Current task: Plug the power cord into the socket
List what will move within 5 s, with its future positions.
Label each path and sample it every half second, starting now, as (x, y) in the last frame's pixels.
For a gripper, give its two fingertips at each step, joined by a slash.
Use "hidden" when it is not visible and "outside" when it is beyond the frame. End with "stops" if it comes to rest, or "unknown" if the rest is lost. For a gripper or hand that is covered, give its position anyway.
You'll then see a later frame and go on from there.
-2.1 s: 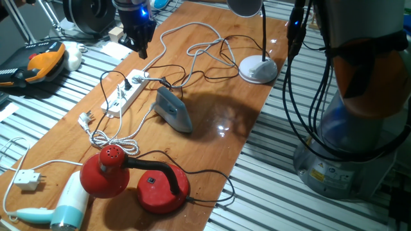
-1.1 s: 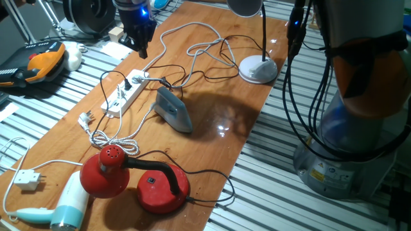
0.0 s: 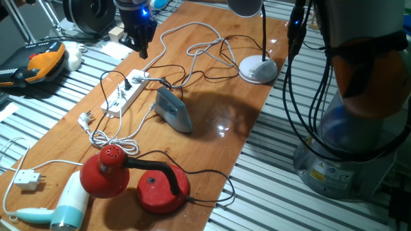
gripper: (143, 56)/(143, 56) (143, 61)/(143, 61) (145, 64)/(145, 64) (149, 69)/(149, 69) stops

